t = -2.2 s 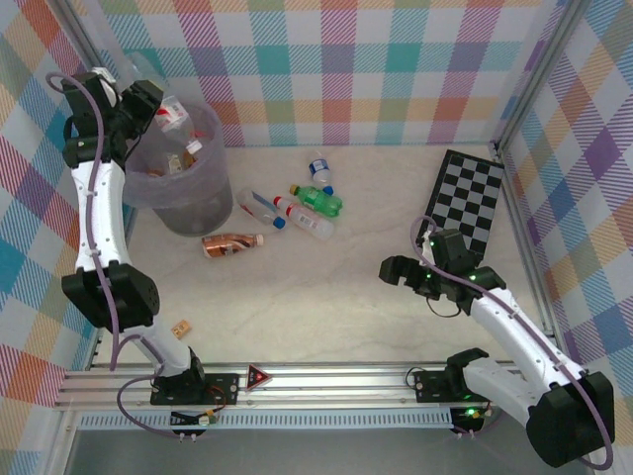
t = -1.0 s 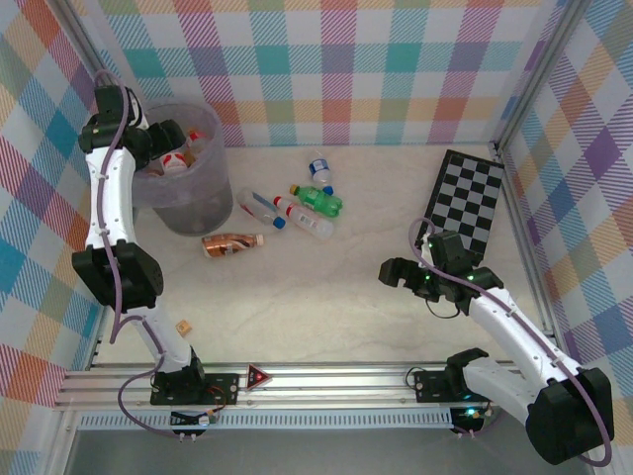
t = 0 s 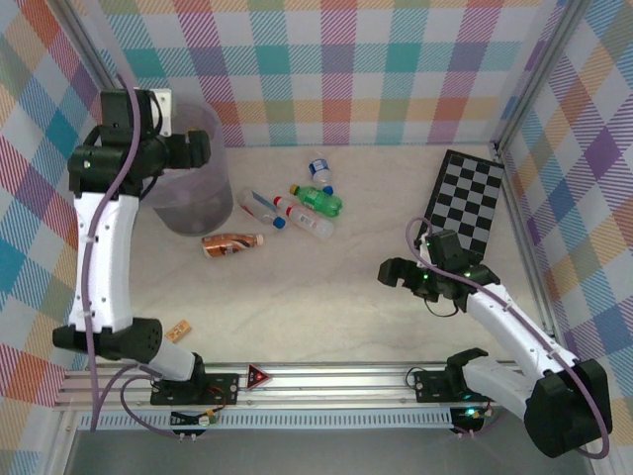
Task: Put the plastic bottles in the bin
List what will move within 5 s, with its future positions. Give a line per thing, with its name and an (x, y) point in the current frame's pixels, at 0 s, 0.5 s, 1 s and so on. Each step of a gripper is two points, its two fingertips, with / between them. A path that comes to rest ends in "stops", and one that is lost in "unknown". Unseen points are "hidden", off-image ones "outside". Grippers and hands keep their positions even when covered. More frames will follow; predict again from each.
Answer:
brown coffee bottle: (230, 244) (230, 244) (230, 244) (231, 244) (232, 244) (222, 244) (186, 231) (164, 193) (140, 152) (143, 154) (145, 157)
robot's left gripper: (158, 144)/(199, 144) (185, 232)/(220, 222) (214, 263)/(229, 235) (217, 261)/(221, 232) (218, 257)/(220, 236) (207, 252)/(210, 235) (153, 241)/(162, 224) (125, 186)/(142, 172) (100, 144)/(116, 129) (114, 139)/(131, 130) (129, 150)/(154, 145)

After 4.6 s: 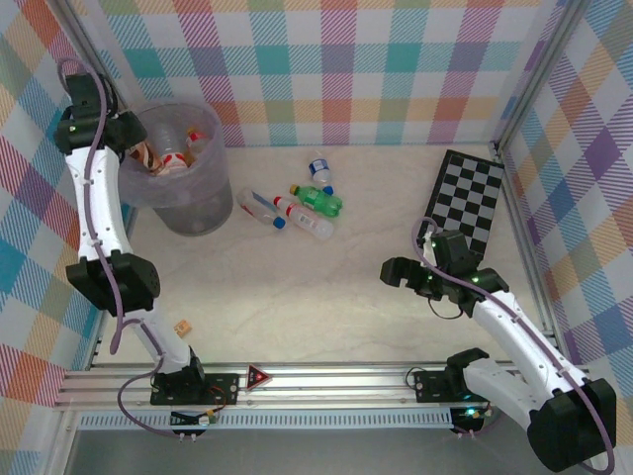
brown coffee bottle: (143, 154) (145, 157) (146, 160) (151, 165) (158, 171) (157, 165) stops
robot's left gripper: (114, 140)/(131, 131) (129, 151)/(155, 145) (122, 150)/(158, 144) (128, 145)/(150, 142) (138, 153)/(161, 149) (130, 147)/(162, 141) (151, 131)/(189, 129) (214, 150)/(255, 157) (248, 195)/(284, 193) (246, 209)/(275, 197) (246, 216)/(272, 203)

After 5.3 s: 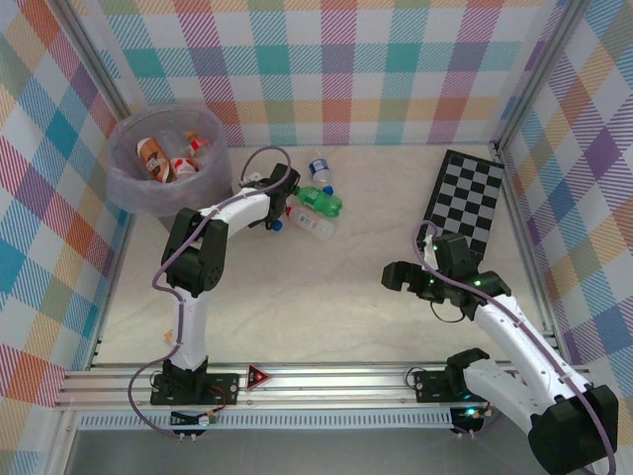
clear bottle with blue cap: (259, 209) (260, 209) (259, 209) (258, 208) (264, 201) (272, 193) (280, 185) (238, 162) (184, 135) (175, 139) (178, 150)
robot's left gripper: (249, 215)/(268, 205) (260, 213)/(278, 204) (263, 202)/(290, 189) (251, 218)/(275, 204) (255, 215)/(271, 206) (259, 213)/(273, 205) (287, 196)/(303, 189) (216, 139)/(230, 127) (174, 143)/(185, 129) (178, 154)/(196, 136) (174, 157)/(198, 138)

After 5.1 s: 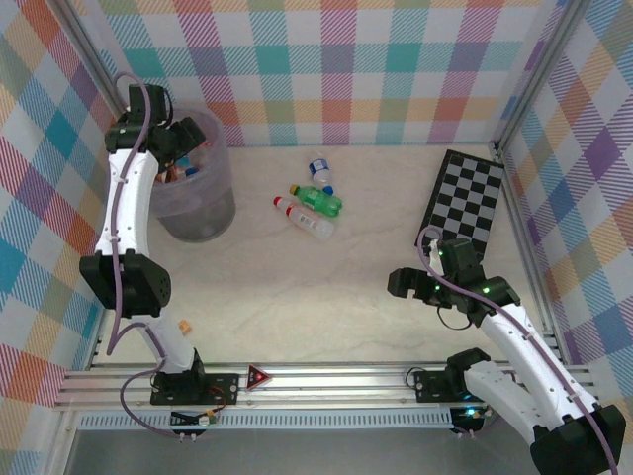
clear bottle with red cap: (305, 218) (305, 218) (305, 218) (305, 218) (305, 218) (306, 217) (307, 206) (298, 164) (215, 142) (162, 129) (153, 129)
robot's left gripper: (167, 157)/(193, 138) (152, 149)/(182, 131) (198, 178)/(227, 162) (258, 219)/(279, 199) (302, 236)/(319, 215) (313, 232)/(323, 218) (313, 231)/(322, 221) (308, 182)/(322, 175) (198, 151)/(210, 142) (167, 165)/(183, 155) (133, 139)/(163, 126)
robot's right gripper: (392, 283)/(421, 290) (390, 281)/(419, 287) (389, 275)/(418, 282) (389, 277)/(419, 283) (391, 278)/(421, 285) (392, 279)/(422, 286) (392, 279)/(422, 286) (387, 276)/(416, 284) stops

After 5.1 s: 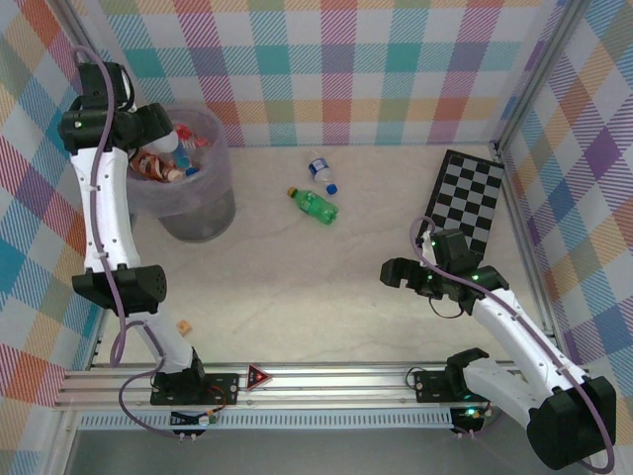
clear bottle with red cap: (150, 129) (154, 141) (158, 156) (162, 151) hidden (163, 151) stops
green bottle: (314, 205) (314, 205) (314, 205) (314, 205) (314, 204) (315, 204) (315, 204) (315, 203) (315, 203) (315, 201) (312, 184)
robot's left gripper: (131, 136)/(158, 124) (150, 155)/(170, 146) (149, 157)/(169, 148) (132, 140)/(157, 129) (174, 138)/(203, 131) (257, 181)/(285, 174) (293, 209)/(319, 192) (305, 216)/(330, 199) (314, 211)/(329, 201) (315, 210)/(328, 201) (313, 195)/(327, 186)

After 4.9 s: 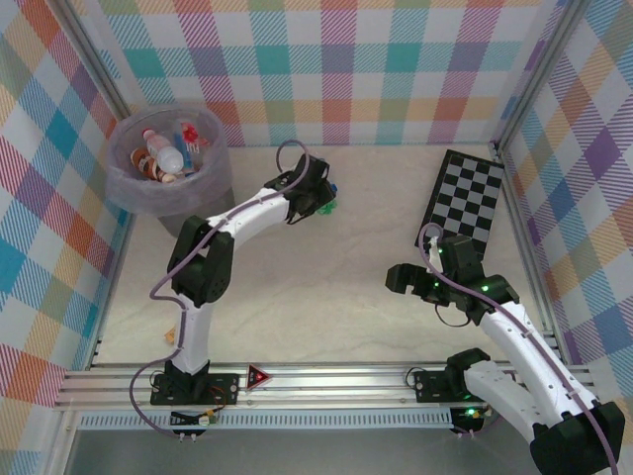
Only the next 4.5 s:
clear bottle with blue cap: (181, 149) (181, 149) (180, 152) (178, 156) (176, 158) (175, 158) hidden (163, 164) stops
clear bottle with red cap: (163, 151) (163, 151) hidden hidden hidden hidden (130, 153) (127, 150) stops
green bottle: (314, 195) (308, 152) (272, 146) (222, 145) (192, 145) (193, 149) stops
robot's left gripper: (313, 202)/(327, 193) (308, 175)/(324, 168) (201, 120)/(219, 112) (187, 131)/(204, 128) (183, 147)/(203, 144) (189, 162)/(209, 158) (189, 165)/(214, 158) (178, 146)/(209, 138) (183, 137)/(218, 130) (241, 153)/(275, 151)

